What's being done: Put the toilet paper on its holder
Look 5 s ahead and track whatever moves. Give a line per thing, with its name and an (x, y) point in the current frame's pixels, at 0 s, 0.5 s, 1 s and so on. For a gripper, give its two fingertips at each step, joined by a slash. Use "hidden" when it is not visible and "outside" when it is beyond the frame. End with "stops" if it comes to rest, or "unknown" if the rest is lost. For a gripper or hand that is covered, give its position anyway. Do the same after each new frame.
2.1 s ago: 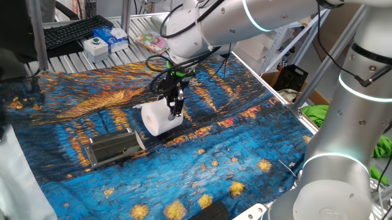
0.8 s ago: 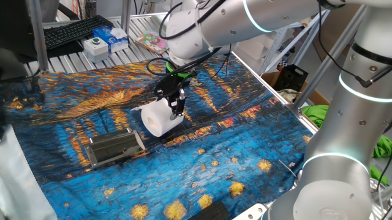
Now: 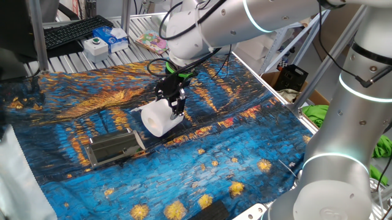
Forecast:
white toilet paper roll: (162, 117) (162, 117) (161, 117) (161, 117) (158, 117) (154, 118) (150, 118) (145, 120) (140, 122) (141, 122) (144, 123)
gripper: (158, 103)/(172, 118) (159, 103)/(172, 118) (159, 102)/(171, 118) (158, 102)/(171, 118) (156, 102)/(168, 118) (153, 102)/(165, 119) (147, 103)/(159, 120) (143, 105)/(154, 122) (138, 107)/(148, 124) (137, 107)/(148, 124) (140, 107)/(153, 123)

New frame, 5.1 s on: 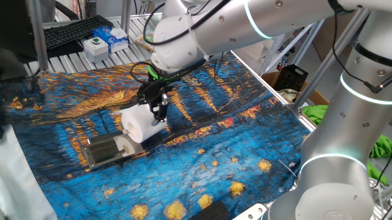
white toilet paper roll: (144, 123) (142, 125) (140, 127) (137, 129) (132, 133) (129, 137) (125, 143) (123, 146) stops
metal toilet paper holder: (112, 150) (112, 150) (112, 150) (112, 150) (113, 150) (113, 153) (113, 156) (113, 159) stops
gripper: (140, 107)/(153, 124) (140, 110)/(153, 127) (138, 111)/(150, 129) (135, 113)/(146, 131) (130, 117)/(142, 136) (127, 121)/(138, 140) (123, 126)/(134, 146) (122, 130)/(131, 151) stops

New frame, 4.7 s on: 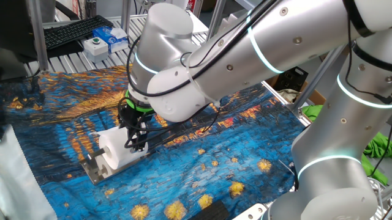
white toilet paper roll: (123, 147) (123, 148) (123, 148) (121, 149) (117, 151) (114, 154) (110, 157) stops
gripper: (122, 131)/(133, 151) (121, 131)/(134, 151) (120, 131)/(134, 150) (119, 132)/(131, 152) (115, 136)/(124, 157) (112, 139)/(122, 161) (110, 140)/(121, 161) (109, 140)/(120, 161) (109, 140)/(120, 161) (108, 137)/(124, 161) (107, 137)/(124, 159)

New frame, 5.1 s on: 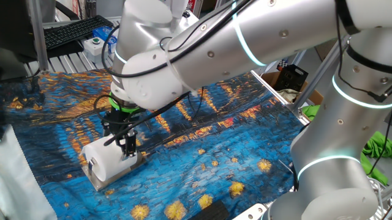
gripper: (107, 136)/(124, 158) (106, 132)/(125, 154) (108, 130)/(133, 148) (112, 127)/(143, 139) (125, 124)/(157, 129) (137, 119)/(166, 119) (144, 111)/(171, 109) (151, 107)/(174, 103) (155, 106)/(176, 101) (155, 105)/(178, 99) (155, 105)/(179, 99)

